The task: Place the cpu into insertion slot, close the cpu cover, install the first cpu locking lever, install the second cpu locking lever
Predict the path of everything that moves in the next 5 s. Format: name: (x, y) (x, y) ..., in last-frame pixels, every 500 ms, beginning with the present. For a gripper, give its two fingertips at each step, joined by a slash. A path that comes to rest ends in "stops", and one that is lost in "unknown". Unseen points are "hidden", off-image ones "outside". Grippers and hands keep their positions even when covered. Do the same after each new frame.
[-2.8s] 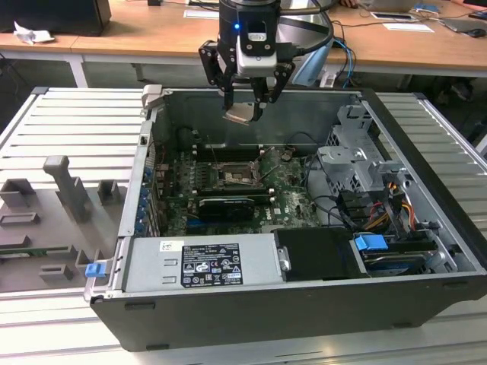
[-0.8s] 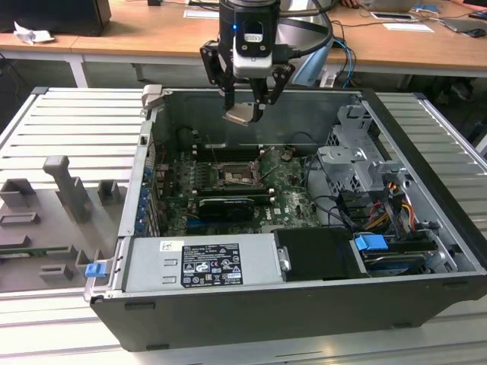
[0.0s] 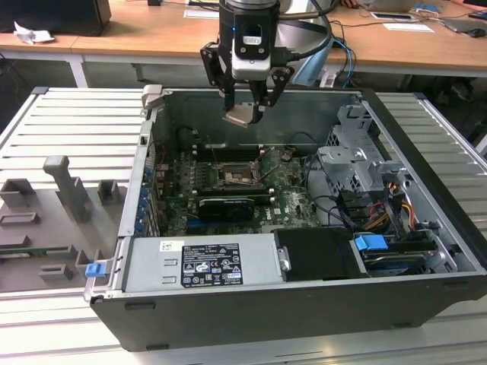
silver square CPU: (240, 115) (239, 116) (239, 118) (239, 119) (239, 121) (239, 125) (239, 127) (239, 129) (239, 131) stops
gripper: (256, 123)/(232, 114) (255, 124)/(232, 115) (255, 125)/(231, 116) (254, 126)/(230, 117) (254, 129)/(231, 119) (254, 133)/(231, 123) (254, 136)/(232, 125) (253, 139)/(234, 127) (253, 141)/(234, 128) (253, 143)/(236, 129) (253, 146)/(238, 131)

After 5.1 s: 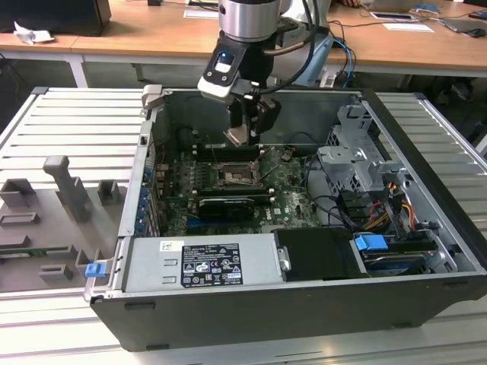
silver square CPU: (240, 135) (240, 137) (240, 139) (240, 141) (240, 144) (240, 147) (240, 150) (240, 152) (239, 155) (239, 159) (239, 163)
gripper: (252, 146)/(238, 132) (252, 149)/(239, 133) (251, 151)/(241, 135) (250, 153)/(242, 137) (249, 156)/(244, 139) (248, 159)/(244, 142) (248, 163)/(244, 146) (247, 166)/(243, 149) (246, 169)/(242, 152) (245, 173)/(242, 156) (244, 175)/(241, 159)

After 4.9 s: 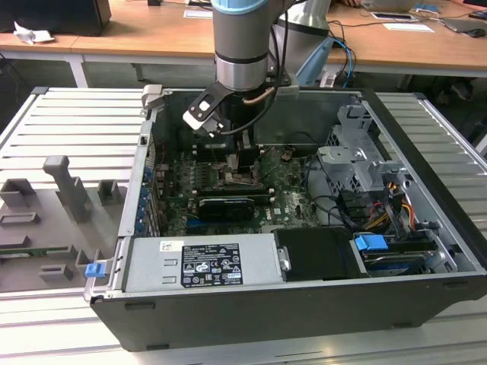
silver square CPU: (239, 162) (238, 166) (238, 168) (237, 170) stops
gripper: (245, 174)/(241, 158) (244, 177)/(241, 161) (243, 181)/(240, 165) (242, 182)/(239, 166) (241, 183)/(239, 167) (241, 185)/(239, 168) stops

